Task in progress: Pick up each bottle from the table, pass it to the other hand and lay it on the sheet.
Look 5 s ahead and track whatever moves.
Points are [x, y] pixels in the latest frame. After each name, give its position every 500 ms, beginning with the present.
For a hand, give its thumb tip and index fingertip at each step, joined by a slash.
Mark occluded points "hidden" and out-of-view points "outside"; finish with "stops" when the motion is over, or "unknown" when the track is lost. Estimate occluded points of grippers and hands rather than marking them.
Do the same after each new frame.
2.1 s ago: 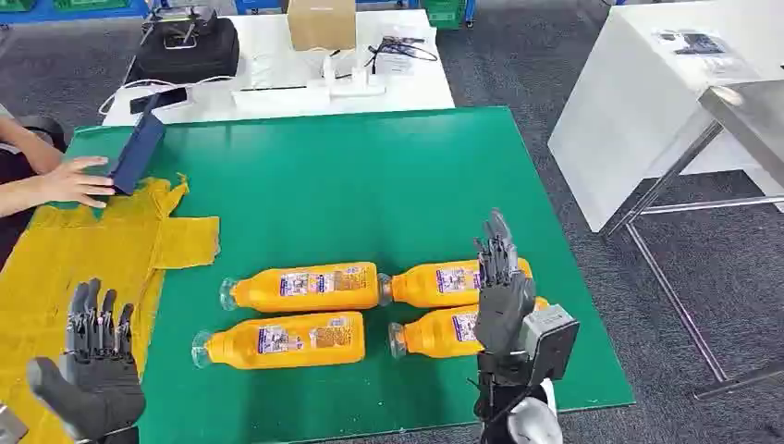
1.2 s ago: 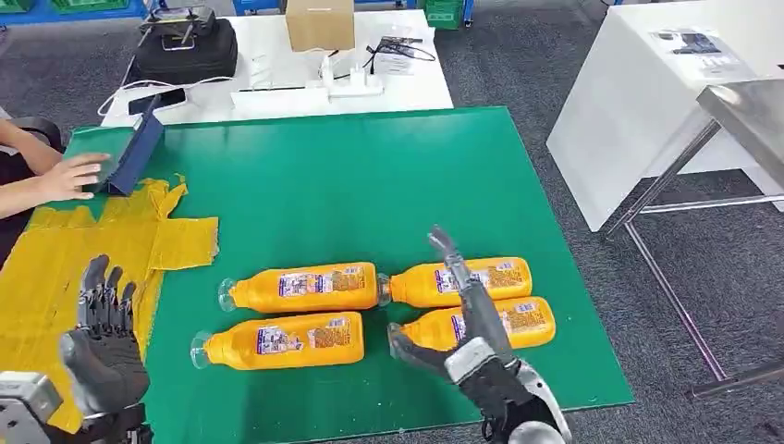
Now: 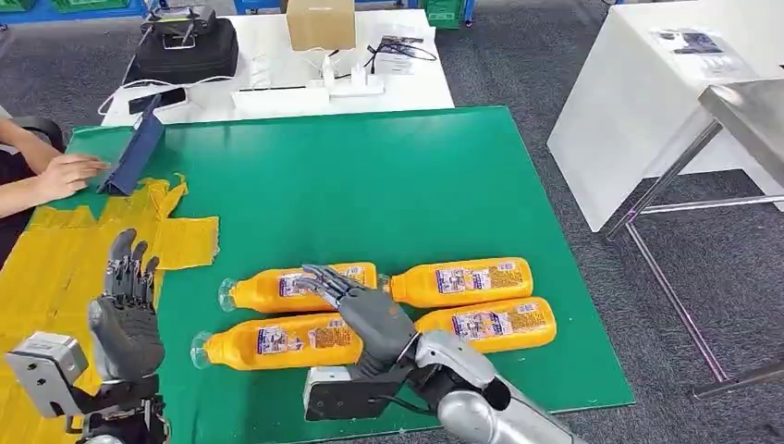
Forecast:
orange detergent bottle: [283, 341] [283, 341] [283, 341] [277, 345] [268, 355] [268, 363] [269, 360] [275, 355] [276, 356] [276, 343] [283, 314]
left robot hand: [98, 304]/[121, 234] [103, 300]/[129, 229] [109, 298]/[136, 226] [110, 296]/[137, 224] [105, 293]/[134, 221] [91, 294]/[120, 221] [45, 306]/[76, 228] [22, 311]/[57, 232] [12, 315]/[40, 237] [0, 334]/[0, 260] outside
right robot hand: [347, 372]/[295, 281] [333, 383]/[283, 312] [332, 383]/[293, 325] [327, 388]/[289, 338] [319, 391]/[280, 351] [312, 392]/[279, 357] [324, 392]/[285, 348] [325, 385]/[295, 334] [319, 384]/[303, 329] [314, 380]/[307, 323] [320, 379]/[323, 314]
person's right hand: [83, 159]/[107, 163] [91, 170]/[113, 188] [93, 173]/[116, 186] [92, 174]/[115, 188] [91, 177]/[114, 191] [93, 180]/[115, 194] stops

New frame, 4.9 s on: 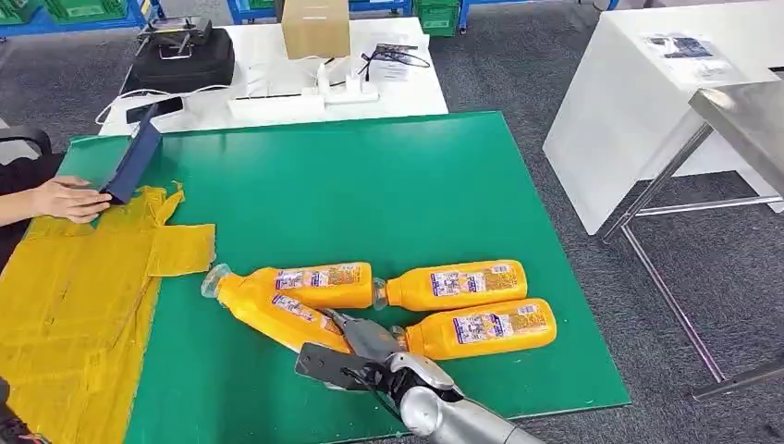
orange detergent bottle: [283, 315] [284, 310] [255, 286] [235, 284] [195, 304] [163, 329] [153, 346] [152, 356] [148, 343] [139, 317] [103, 328]
left robot hand: outside outside [108, 327]/[142, 275] [149, 337]/[158, 279] [162, 346]/[163, 279] [171, 364]/[182, 278] [190, 384]/[200, 281] [200, 397]/[212, 311] [193, 379]/[194, 308] [177, 341]/[153, 273] [136, 349]/[133, 285]
right robot hand: [321, 378]/[323, 314] [318, 384]/[321, 315] [293, 375]/[297, 288] [281, 377]/[285, 283] [258, 396]/[256, 298] [243, 417]/[232, 317] [241, 428]/[223, 329] [242, 432]/[219, 334] [268, 402]/[257, 301] [310, 351]/[322, 244] [338, 315]/[343, 221]

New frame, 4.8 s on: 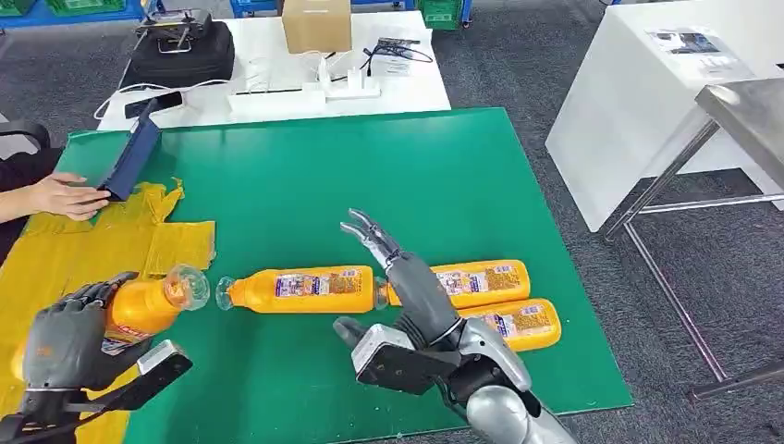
orange detergent bottle: [113, 323] [88, 336] [83, 336] [89, 328] [94, 320] [73, 321] hidden hidden [138, 103] [180, 88] [189, 83]
orange detergent bottle: [303, 287] [303, 287] [303, 287] [303, 288] [303, 289] [305, 294] [305, 301] [308, 285] [311, 263] [313, 255] [323, 204]
left robot hand: [147, 343]/[135, 275] [120, 358]/[131, 299] [118, 359]/[132, 297] [121, 330]/[142, 267] [124, 301]/[152, 238] [99, 304]/[140, 218] [79, 297]/[125, 213] [68, 296]/[113, 215] [57, 298]/[102, 218] [55, 298]/[99, 218] [16, 323]/[70, 222]
right robot hand: [337, 324]/[341, 226] [339, 302]/[347, 213] [350, 292]/[343, 215] [333, 305]/[316, 233] [316, 318]/[290, 251] [319, 324]/[319, 267] [321, 328]/[325, 272] [331, 320]/[332, 264] [343, 310]/[341, 255] [346, 305]/[346, 249] [337, 276]/[360, 224]
person's right hand: [87, 178]/[109, 193] [82, 175]/[105, 194] [75, 173]/[98, 191] [53, 236]/[79, 236] [31, 300]/[60, 281] [45, 303]/[72, 286] outside outside [88, 83]/[104, 65] [145, 71]/[168, 58] [55, 100]/[60, 78]

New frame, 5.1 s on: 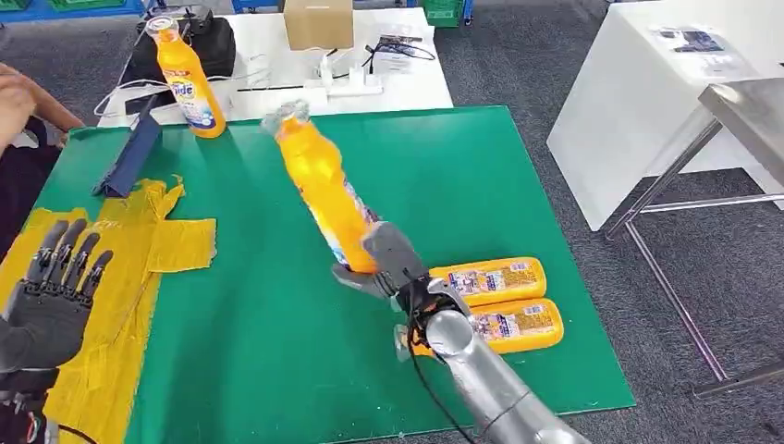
orange detergent bottle: [326, 191] [245, 257] [190, 307] [195, 306] [228, 269] [168, 308] [149, 321] [135, 357] [129, 370] [145, 374] [149, 347]
left robot hand: [6, 329]/[62, 223] [82, 332]/[115, 246] [134, 342]/[161, 259] [146, 356]/[185, 260] [150, 356]/[190, 265] [159, 370]/[186, 259] [159, 374]/[197, 272] [170, 407]/[217, 286] [173, 421]/[215, 327] [190, 422]/[217, 351] [183, 385]/[178, 322]
right robot hand: [334, 269]/[364, 218] [285, 338]/[292, 257] [252, 386]/[245, 289] [255, 385]/[251, 291] [271, 355]/[277, 261] [241, 389]/[239, 291] [219, 408]/[220, 309] [211, 437]/[205, 337] [211, 440]/[213, 346] [230, 428]/[226, 331] [298, 385]/[288, 280]

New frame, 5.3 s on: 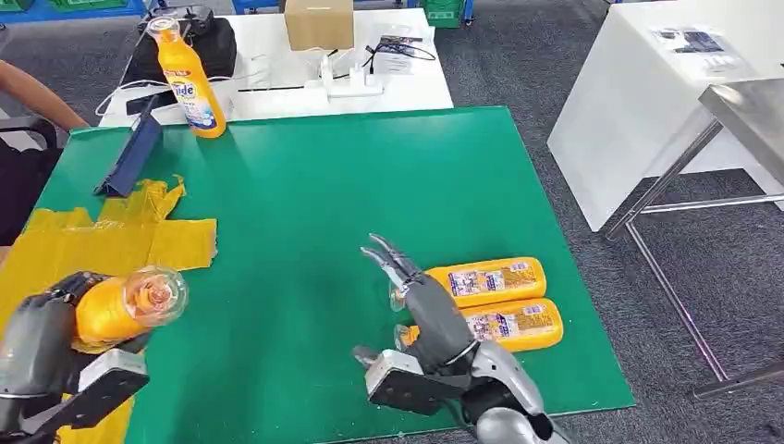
orange detergent bottle: [113, 313] [103, 328] [100, 339] [133, 305] [166, 260] [166, 267] [153, 301] hidden hidden [100, 139] [192, 109]
left robot hand: [137, 343]/[113, 280] [132, 355]/[126, 297] [131, 363]/[141, 308] [139, 356]/[152, 292] [141, 350]/[149, 275] [141, 339]/[142, 264] [142, 331]/[141, 256] [143, 331]/[141, 256] [144, 328]/[141, 252] [146, 322]/[144, 246] [148, 319]/[148, 243]
right robot hand: [355, 352]/[361, 250] [389, 357]/[392, 256] [419, 363]/[416, 263] [443, 364]/[432, 272] [467, 356]/[462, 271] [467, 348]/[468, 272] [467, 350]/[469, 278] [469, 355]/[467, 285] [472, 366]/[469, 297] [476, 379]/[473, 309] [480, 371]/[481, 308]
person's right hand: outside outside outside outside [57, 213]/[76, 207] [147, 211]/[160, 228] [179, 269]/[175, 300] outside outside [77, 115]/[85, 134] [187, 89]/[203, 101]

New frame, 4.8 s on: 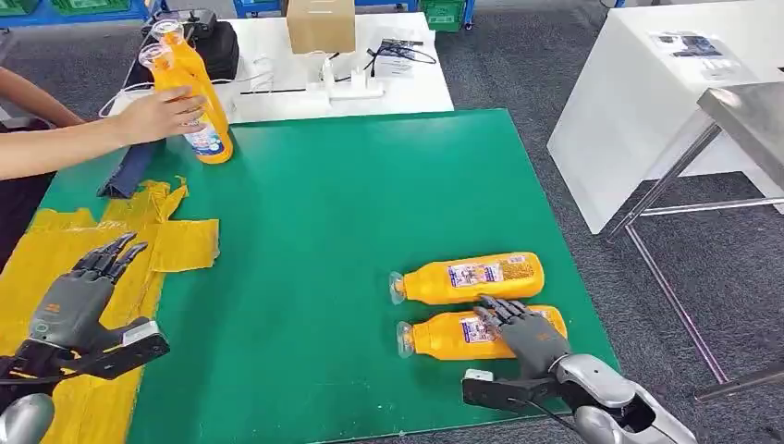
orange detergent bottle: [486, 334] [492, 326] [473, 322] [418, 304] [361, 305] [305, 318] [279, 343] [261, 369] [243, 396] [241, 406] [240, 415]
left robot hand: [147, 321]/[146, 245] [150, 315]/[151, 240] [174, 341]/[167, 256] [170, 332]/[161, 259] [185, 339]/[191, 264] [219, 357]/[214, 239] [234, 377]/[234, 255] [242, 397]/[254, 284] [251, 417]/[274, 312] [256, 426]/[282, 345] [260, 435]/[289, 378]
right robot hand: [475, 378]/[473, 309] [488, 360]/[492, 306] [474, 357]/[485, 306] [413, 358]/[447, 298] [361, 375]/[401, 303] [321, 389]/[343, 308] [308, 405]/[316, 324] [301, 422]/[298, 343] [294, 439]/[281, 362] [296, 440]/[282, 367] [298, 442]/[283, 372]
person's right hand: [189, 90]/[205, 101] [184, 89]/[201, 103] [54, 196]/[70, 183] outside [27, 206]/[42, 186] [124, 72]/[142, 79] [151, 39]/[172, 47] [154, 40]/[179, 39] [157, 40]/[186, 32] outside outside

